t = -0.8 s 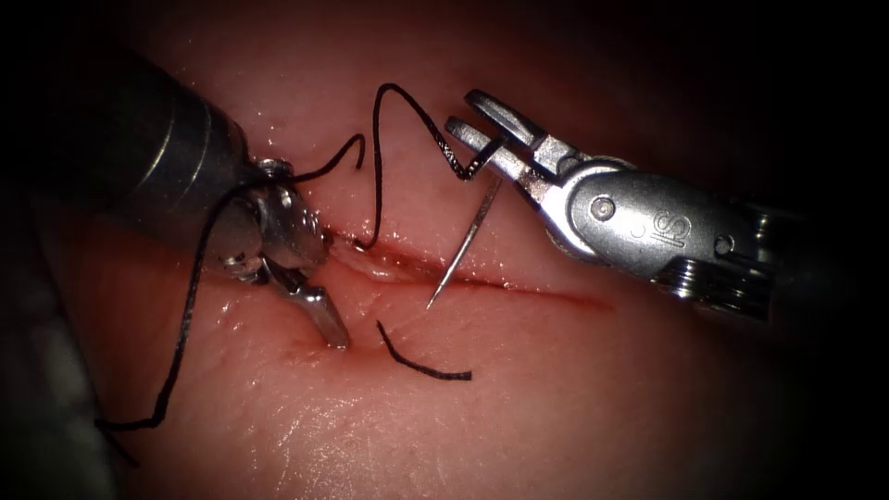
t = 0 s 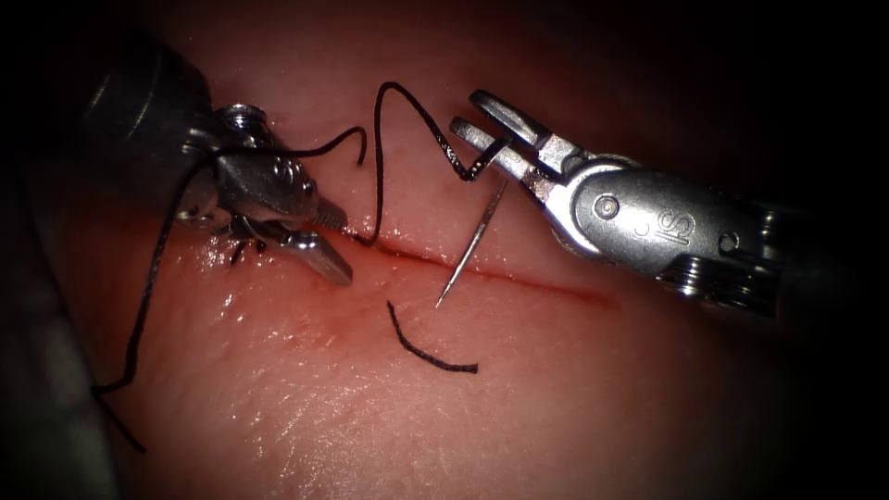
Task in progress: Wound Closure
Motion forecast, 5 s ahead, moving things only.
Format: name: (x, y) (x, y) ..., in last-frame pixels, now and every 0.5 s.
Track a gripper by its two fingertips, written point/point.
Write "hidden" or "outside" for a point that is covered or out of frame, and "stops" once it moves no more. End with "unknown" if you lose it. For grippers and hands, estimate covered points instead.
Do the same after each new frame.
curved suture needle: (478, 231) (481, 233) (484, 235) (483, 239) (480, 244) (473, 245) (449, 235) (413, 221) (375, 211) (352, 223) (341, 229)
long black suture thread: (275, 196) (268, 194) (260, 191) (248, 196) (234, 204) (219, 211) (204, 211) (195, 211) (192, 211) (196, 220) (212, 220)
short black thread piece: (422, 351) (423, 350) (423, 349) (424, 348) (425, 348) (422, 348) (407, 351) (399, 357) (396, 363) (395, 368) (389, 382)
left gripper: (344, 221)/(349, 281) (346, 228)/(348, 267) (348, 235)/(347, 254) (350, 241)/(348, 251) (353, 246)/(350, 256) (352, 248)/(348, 263) (336, 236)/(331, 281) (326, 232)/(320, 289) (321, 232)/(315, 292) (320, 233)/(314, 293) (308, 209)/(309, 290)
right gripper: (472, 94)/(453, 124) (474, 96)/(454, 125) (476, 98)/(455, 127) (474, 102)/(454, 131) (470, 107)/(450, 137) (461, 110)/(441, 140) (430, 104)/(412, 134) (390, 98)/(372, 128) (347, 99)/(331, 128) (322, 118)/(306, 146) (312, 129)/(298, 158)

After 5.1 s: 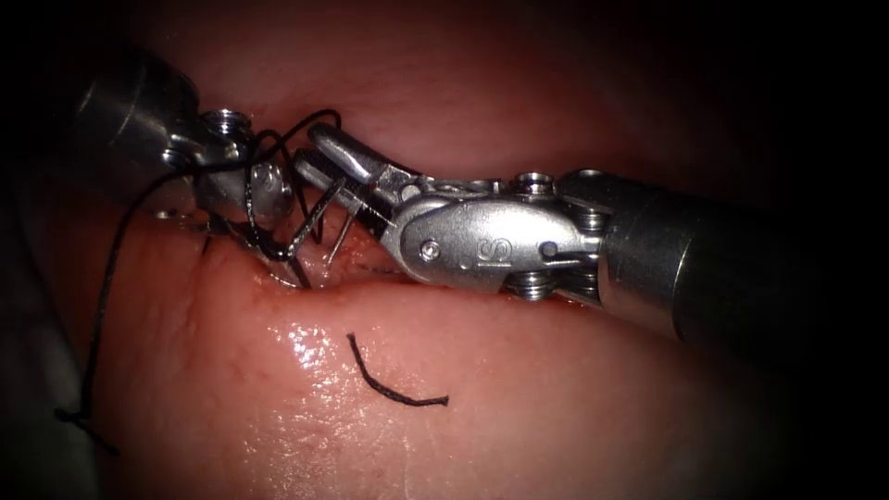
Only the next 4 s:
curved suture needle: (339, 231) (352, 221) (358, 212) (360, 204) (361, 197) (360, 190) (359, 183) (356, 175) (353, 166)
long black suture thread: (215, 219) (226, 212) (226, 202) (219, 192) (212, 183) (204, 175) (197, 167) stops
short black thread piece: (388, 385) (421, 349) (435, 336) (435, 337) (430, 339) (423, 341) (416, 343) stops
left gripper: (306, 203)/(308, 289) (294, 185)/(290, 315) (294, 222)/(288, 332) (301, 296)/(298, 345) (304, 328)/(301, 352) (302, 333)/(300, 356) (301, 337)/(299, 360) (299, 341)/(296, 363) (298, 344)/(295, 365)
right gripper: (311, 131)/(297, 160) (324, 121)/(309, 149) (335, 112)/(319, 140) (344, 103)/(327, 132) (348, 94)/(332, 122) (349, 84)/(333, 111) (351, 75)/(333, 99) (347, 81)/(328, 103) (339, 89)/(319, 105)

